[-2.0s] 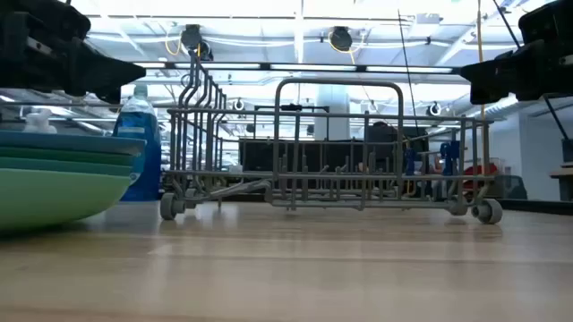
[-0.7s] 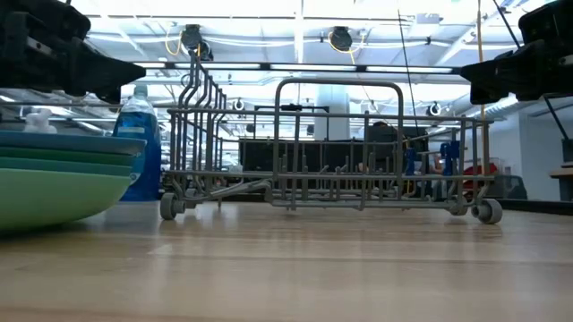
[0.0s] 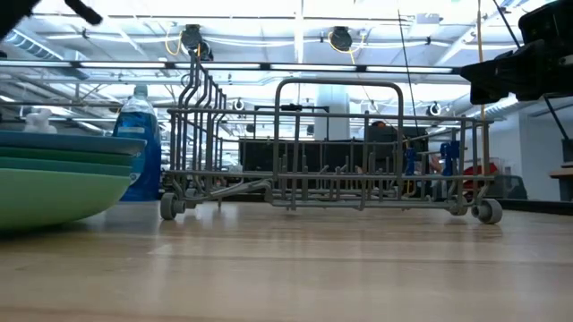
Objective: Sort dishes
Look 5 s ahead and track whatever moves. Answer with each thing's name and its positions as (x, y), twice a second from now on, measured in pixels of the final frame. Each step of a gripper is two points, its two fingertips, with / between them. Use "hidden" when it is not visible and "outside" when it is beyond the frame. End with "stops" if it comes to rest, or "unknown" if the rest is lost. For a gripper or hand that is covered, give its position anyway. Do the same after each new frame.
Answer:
blue plate: (43, 143) (43, 143) (43, 143) (43, 143) (43, 143) (43, 143) (43, 143) (45, 131) (51, 130) (57, 121) (67, 103)
robot's left gripper: outside outside outside (157, 13)/(153, 5) (99, 105)/(87, 99) (93, 141)/(79, 135) (90, 156)/(75, 151) (81, 167)/(67, 163) (76, 160)/(75, 160) (91, 116)/(91, 116) (109, 59)/(109, 59)
robot's right gripper: (463, 69)/(462, 69) (463, 69)/(462, 69) (463, 69)/(462, 69) (449, 73)/(448, 73) (450, 50)/(449, 50) stops

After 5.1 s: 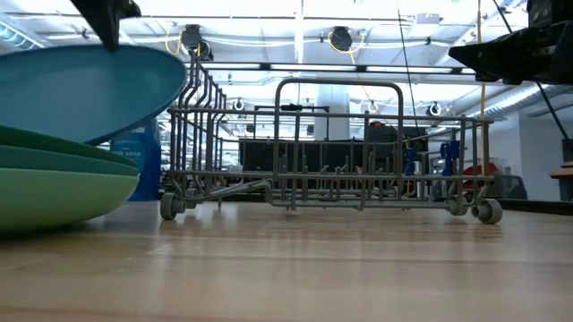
blue plate: (70, 98) (92, 55) (113, 32) hidden hidden hidden (308, 8) (345, 6) (329, 3) stops
robot's left gripper: (113, 50)/(113, 50) (133, 5)/(133, 5) outside outside outside outside outside outside outside stops

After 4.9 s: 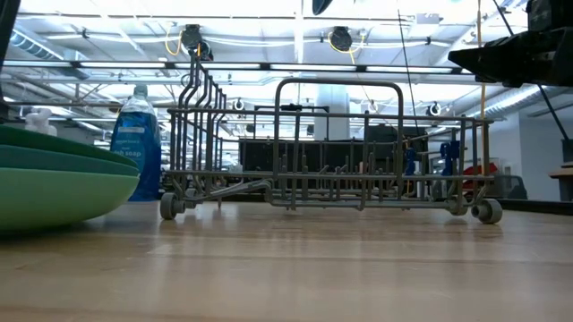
blue plate: (323, 3) (338, 4) (378, 7) (385, 9) (391, 8) (399, 7) (401, 8) (402, 9) (405, 10) stops
robot's right gripper: (449, 54)/(449, 54) (449, 53)/(449, 53) (449, 53)/(449, 53) (449, 53)/(449, 53) (449, 53)/(449, 54) (450, 47)/(450, 48) (461, 5)/(461, 6) outside outside outside outside

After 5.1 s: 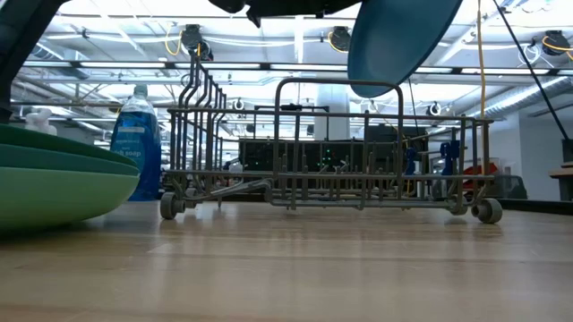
blue plate: (407, 13) (386, 11) (370, 9) (375, 12) (379, 31) (372, 45) (375, 37) (376, 31) (377, 30) (385, 36) (402, 29)
robot's left gripper: outside outside outside outside outside outside outside (321, 3)/outside (327, 18)/(325, 14) (336, 15)/(336, 15) (344, 1)/(344, 1)
robot's right gripper: outside outside outside outside outside (379, 1)/(380, 2) outside outside outside outside outside

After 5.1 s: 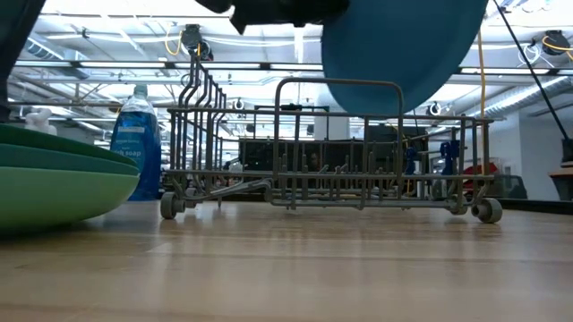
blue plate: (406, 27) (424, 27) (426, 44) (419, 44) (419, 36) (426, 57) (425, 61) (425, 66) (425, 82) (425, 90) (424, 95)
robot's left gripper: outside outside (373, 29)/(373, 29) (368, 16)/(368, 16) (373, 25)/(373, 25) (383, 49)/(383, 49) (381, 53)/(381, 53) (385, 44)/(385, 44) (385, 62)/(384, 62) (383, 73)/(383, 73) (390, 76)/(386, 77)

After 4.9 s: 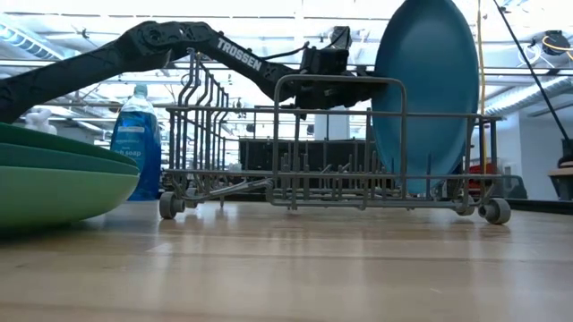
robot's left gripper: (389, 76)/(386, 77) (394, 77)/(384, 77) (385, 65)/(374, 61) (360, 58)/(347, 51) outside (209, 2)/outside (108, 113)/(103, 112) (53, 135)/(45, 132) (100, 82)/(95, 73) (64, 69)/(50, 56) outside

